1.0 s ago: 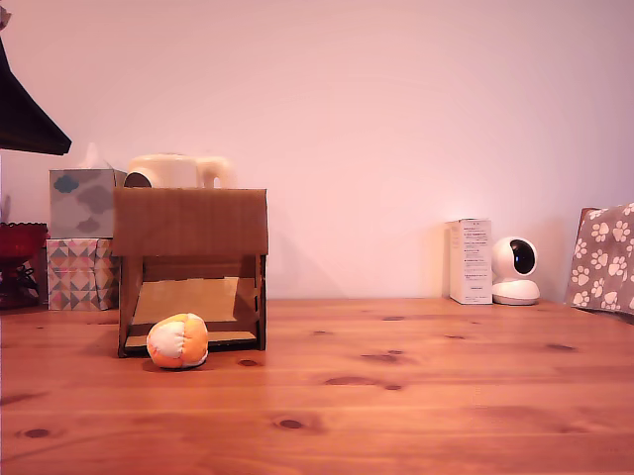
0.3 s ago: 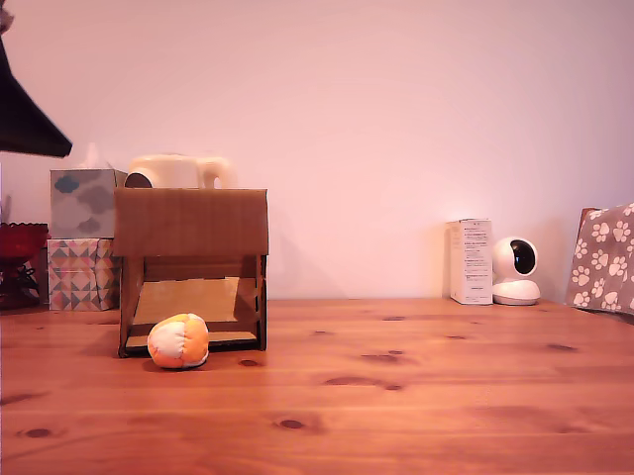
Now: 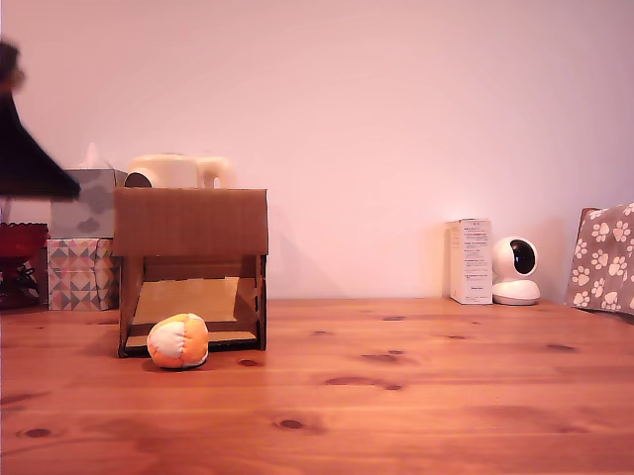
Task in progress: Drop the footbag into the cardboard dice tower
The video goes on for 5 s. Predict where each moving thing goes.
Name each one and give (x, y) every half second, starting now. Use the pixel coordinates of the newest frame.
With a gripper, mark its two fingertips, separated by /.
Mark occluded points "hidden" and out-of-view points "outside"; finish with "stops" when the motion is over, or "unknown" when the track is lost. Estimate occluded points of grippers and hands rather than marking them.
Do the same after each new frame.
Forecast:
orange and white footbag: (177, 341) (177, 341) (177, 341) (177, 341) (176, 341) (176, 335) (180, 318) (170, 188) (180, 55) (208, 82) (213, 116)
black robot gripper: (78, 193)/(74, 191) (102, 236)/(98, 234) (144, 269)/(136, 269) (201, 302)/(145, 305) (209, 331)/(160, 327) (199, 327)/(173, 323) (190, 309)/(174, 306) (179, 172)/(164, 173) (185, 49)/(173, 52) (213, 76)/(201, 78) (221, 109)/(206, 110)

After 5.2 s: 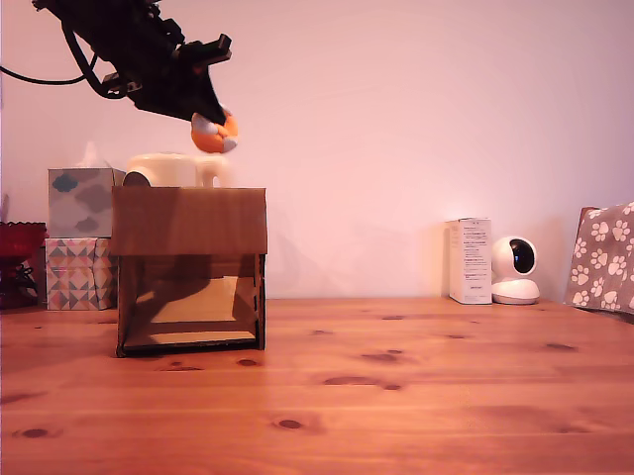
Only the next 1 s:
orange and white footbag: (215, 130) (219, 320) (221, 343)
black robot gripper: (224, 122)/(208, 123) (222, 121)/(203, 123) (224, 136)/(216, 138)

